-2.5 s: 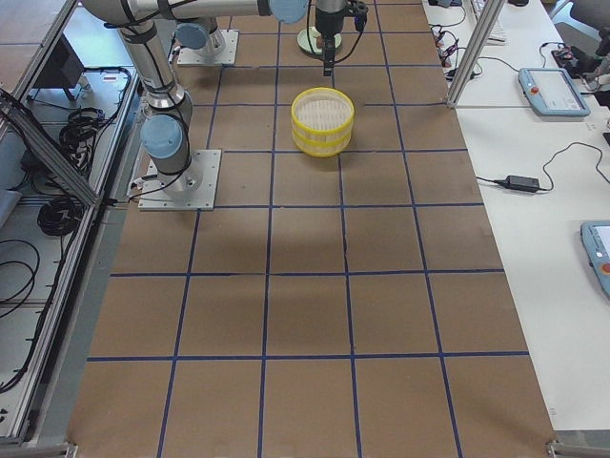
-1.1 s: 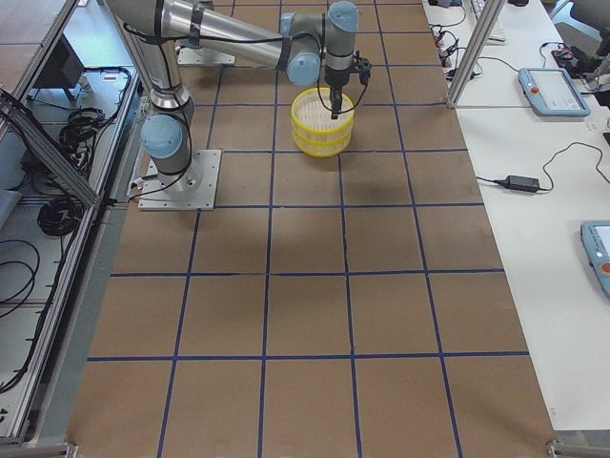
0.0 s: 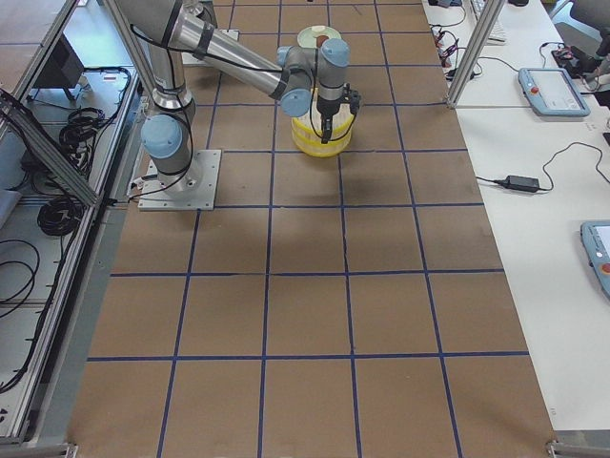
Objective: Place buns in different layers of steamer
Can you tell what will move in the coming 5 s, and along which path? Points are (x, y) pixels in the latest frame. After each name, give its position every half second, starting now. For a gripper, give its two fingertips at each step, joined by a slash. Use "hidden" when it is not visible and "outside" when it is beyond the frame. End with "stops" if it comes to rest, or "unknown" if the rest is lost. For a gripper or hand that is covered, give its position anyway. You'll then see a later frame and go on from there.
yellow upper steamer layer: (322, 114) (325, 107) (328, 99) (328, 98) (324, 113) (319, 129) (316, 137) stops
robot's left gripper: outside outside/(311, 0) outside outside/(323, 1) outside/(326, 5) outside/(319, 9) (322, 12)/(322, 21) (323, 21)/(323, 30) stops
robot's right gripper: (324, 130)/(325, 142) (324, 135)/(324, 137) (326, 125)/(326, 127) (332, 112)/(332, 113) (326, 127)/(326, 129) (318, 160)/(318, 162) (316, 165)/(316, 167) stops

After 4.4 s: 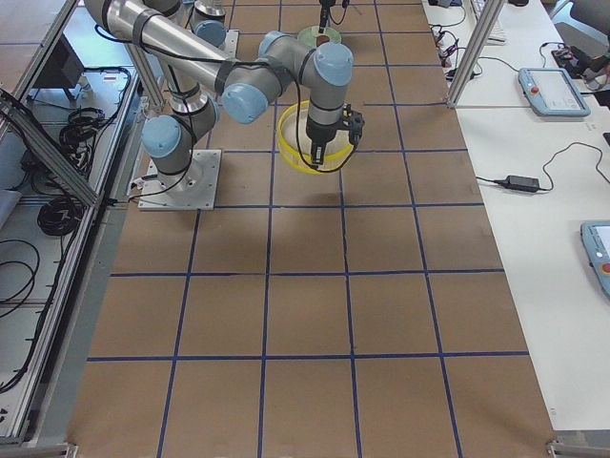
yellow upper steamer layer: (315, 137) (315, 137) (315, 137) (315, 137) (315, 137) (315, 137) (315, 137) (315, 137) (315, 135) (321, 120) (325, 110)
white bun: (318, 31) (320, 26) (321, 22) (332, 26) (339, 29) hidden hidden hidden hidden hidden hidden
robot's left gripper: (322, 23)/(321, 29) (323, 24)/(322, 28) (324, 18)/(324, 19) (335, 13)/(335, 13) (346, 37)/(346, 38) (341, 81)/(341, 82) (334, 103)/(334, 104) (329, 105)/(335, 110) (329, 100)/(336, 105) (342, 59)/(350, 68) (345, 26)/(350, 37)
robot's right gripper: (315, 165)/(315, 167) (314, 165)/(314, 168) (315, 165)/(314, 167) (315, 165)/(314, 167) (314, 165)/(314, 168) (314, 165)/(314, 168) (314, 165)/(314, 167) (314, 165)/(314, 167) (314, 164)/(314, 167) (316, 155)/(316, 157) (326, 130)/(326, 132)

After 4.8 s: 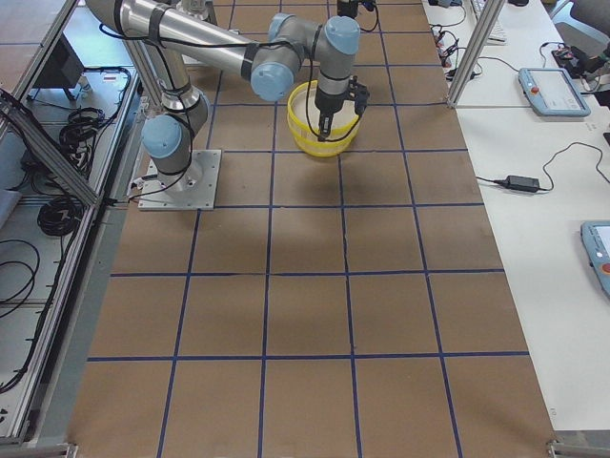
robot's left gripper: (345, 39)/(352, 49) (343, 13)/(347, 25) (339, 12)/(343, 24) (340, 12)/(343, 24) (340, 12)/(343, 23) (340, 12)/(343, 23) (341, 10)/(345, 21) (335, 9)/(338, 20) (321, 25)/(323, 35) (317, 33)/(319, 42) (320, 35)/(321, 40)
robot's right gripper: (322, 138)/(322, 140) (329, 129)/(329, 131) (328, 130)/(328, 132) (326, 133)/(326, 134) (322, 134)/(322, 136) (322, 134)/(322, 137) (327, 123)/(328, 138) (334, 92)/(336, 111) (328, 64)/(329, 84) stops

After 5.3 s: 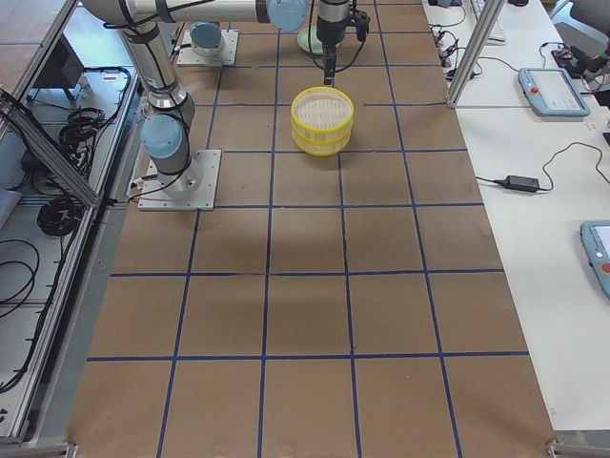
brown bun: hidden hidden (339, 66) (332, 81) (322, 100) (317, 106) (313, 111) stops
robot's left gripper: (325, 30)/(326, 31) (338, 21)/(338, 21) (338, 47)/(339, 48) (328, 86)/(329, 87) (320, 94)/(324, 98) (319, 89)/(325, 94) (329, 62)/(335, 70) outside/(321, 4) outside outside outside
robot's right gripper: (326, 63)/(328, 83) (324, 65)/(325, 84) (324, 69)/(325, 88) (328, 81)/(326, 101) (328, 81)/(326, 101) (327, 79)/(325, 99) (328, 77)/(325, 97) (327, 70)/(325, 91) (324, 61)/(325, 81) (331, 58)/(331, 78) (329, 59)/(330, 78)

